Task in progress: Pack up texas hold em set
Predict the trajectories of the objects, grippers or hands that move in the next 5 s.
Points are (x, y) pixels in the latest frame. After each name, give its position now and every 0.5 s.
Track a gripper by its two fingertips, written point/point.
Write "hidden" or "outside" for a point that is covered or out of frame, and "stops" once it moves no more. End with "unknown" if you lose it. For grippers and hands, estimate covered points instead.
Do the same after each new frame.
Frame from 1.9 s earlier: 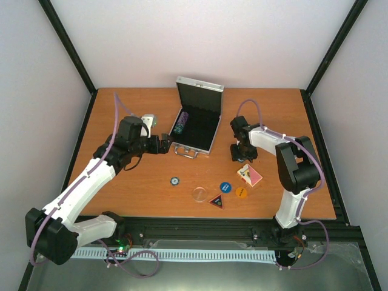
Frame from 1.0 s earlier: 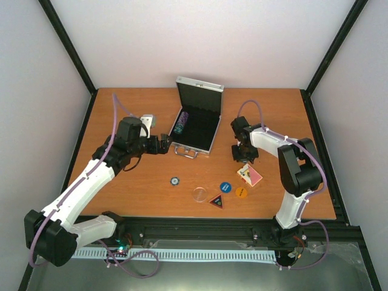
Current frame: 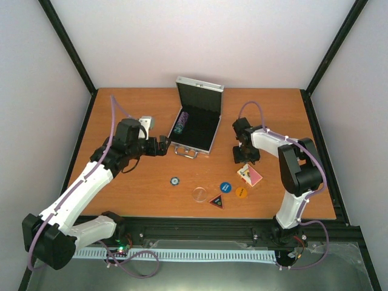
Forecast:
robot's left gripper: (150, 139)/(171, 141) (150, 140)/(171, 142) (150, 140)/(171, 142) (148, 140)/(169, 142) (147, 141)/(168, 143) (147, 141)/(168, 143) (147, 141)/(168, 143) (147, 142)/(168, 144) (147, 142)/(168, 144) (145, 142)/(167, 144) (142, 142)/(163, 144)
robot's right gripper: (238, 161)/(249, 160) (238, 161)/(245, 160) (222, 166)/(229, 165) (215, 163)/(236, 158) (219, 165)/(236, 162) (222, 164)/(237, 161) (220, 165)/(232, 162) (222, 164)/(230, 162) (223, 166)/(230, 164) (215, 167)/(225, 164) (218, 172)/(234, 168)

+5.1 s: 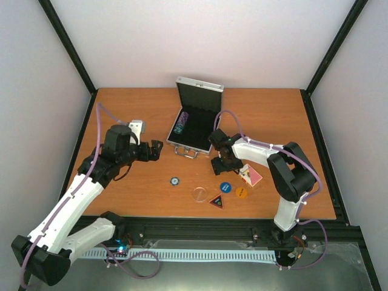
robot's left gripper: (141, 142)/(163, 144) (140, 143)/(162, 145) (140, 144)/(162, 146) (136, 143)/(158, 145) (129, 139)/(153, 141) (127, 141)/(151, 142) (128, 142)/(152, 143) (128, 142)/(151, 144) stops
robot's right gripper: (218, 171)/(233, 167) (220, 170)/(231, 167) (222, 169)/(230, 168) (214, 171)/(223, 168) (213, 174)/(231, 169) (216, 171)/(227, 168) (213, 171)/(230, 167) (214, 172)/(230, 168) (218, 174)/(231, 171) (219, 173)/(227, 171) (219, 175)/(226, 173)

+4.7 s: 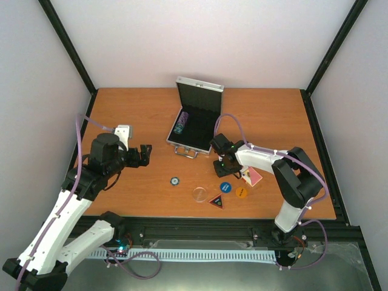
blue and white poker chip: hidden (222, 177) (222, 177) (222, 177) hidden hidden hidden hidden hidden (258, 152) hidden
robot's right gripper: (220, 173)/(227, 171) (219, 177)/(225, 175) (214, 179)/(229, 174) (217, 177)/(225, 174) (217, 176)/(225, 174) (210, 173)/(217, 170) (211, 169)/(232, 163) (236, 155)/(258, 154) (245, 152)/(265, 154) (250, 149)/(264, 151) (251, 152)/(265, 155)

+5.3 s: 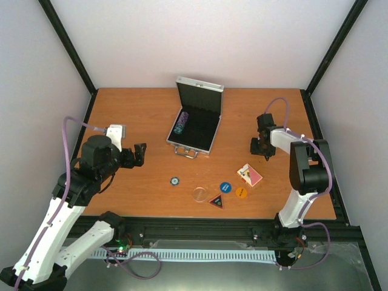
robot's right gripper: (254, 152)/(262, 153) (248, 156)/(255, 156) (235, 156)/(255, 156) (243, 148)/(263, 150) (248, 148)/(262, 149) (250, 151)/(261, 152) (252, 151)/(260, 152) (248, 154)/(255, 155) (238, 155)/(257, 154) (242, 150)/(261, 151) (245, 149)/(258, 149)

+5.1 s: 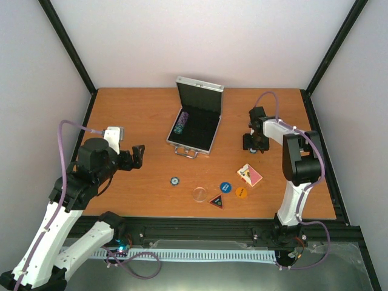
robot's left gripper: (119, 145)/(144, 146) (119, 144)/(144, 146) (119, 144)/(144, 146) (119, 144)/(144, 146) (128, 144)/(152, 146) (131, 114)/(157, 115) (141, 112)/(165, 112) stops

